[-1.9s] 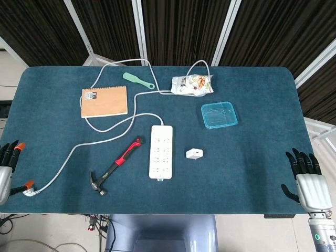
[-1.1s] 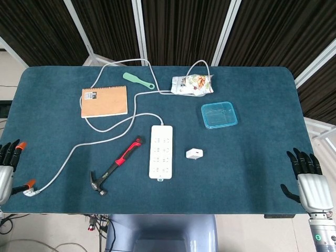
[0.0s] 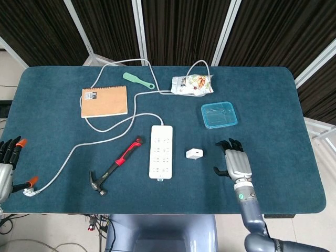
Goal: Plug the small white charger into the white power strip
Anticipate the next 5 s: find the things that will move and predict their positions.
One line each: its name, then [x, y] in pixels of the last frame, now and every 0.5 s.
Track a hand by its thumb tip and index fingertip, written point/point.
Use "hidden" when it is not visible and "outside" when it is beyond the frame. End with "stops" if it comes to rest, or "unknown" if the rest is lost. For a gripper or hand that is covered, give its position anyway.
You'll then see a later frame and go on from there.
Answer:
small white charger: [194, 154] [194, 154] [194, 154] [193, 154] [188, 152] [185, 147] [176, 146] [173, 146] [171, 146] stops
left robot hand: [37, 177]/[26, 140] [39, 178]/[29, 140] [40, 178]/[31, 140] [41, 178]/[32, 140] [42, 178]/[32, 140] [42, 178]/[33, 141] stops
right robot hand: [215, 167]/[216, 144] [207, 163]/[208, 145] [200, 161]/[201, 148] [195, 160]/[195, 149] [191, 157]/[191, 146] [187, 153]/[187, 141] [178, 152]/[177, 140] [174, 152]/[175, 140] [172, 151]/[173, 140] [170, 153]/[172, 141] [170, 153]/[172, 142]

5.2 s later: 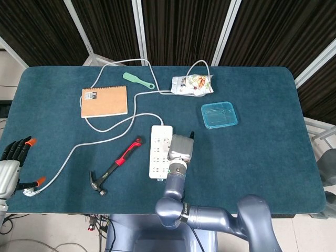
right robot hand: [170, 153]/[172, 142] [169, 153]/[171, 142] [166, 153]/[169, 140] [164, 152]/[170, 131] [158, 150]/[161, 138] [158, 142]/[153, 134] [156, 145]/[154, 135] [154, 149]/[153, 138] [155, 147]/[155, 138] [156, 147]/[158, 138] [155, 150]/[155, 139]

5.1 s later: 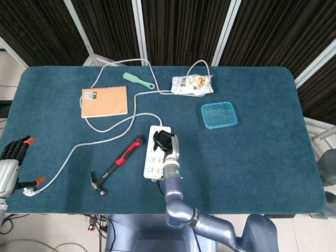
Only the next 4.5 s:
right robot hand: [154, 150]/[154, 139] [154, 150]/[154, 139] [154, 150]/[154, 139] [156, 152]/[155, 140] [156, 153]/[154, 141] [152, 152]/[152, 142] [150, 149]/[149, 139] [155, 139]/[152, 128] [178, 129]/[176, 112] [216, 138]/[224, 106]

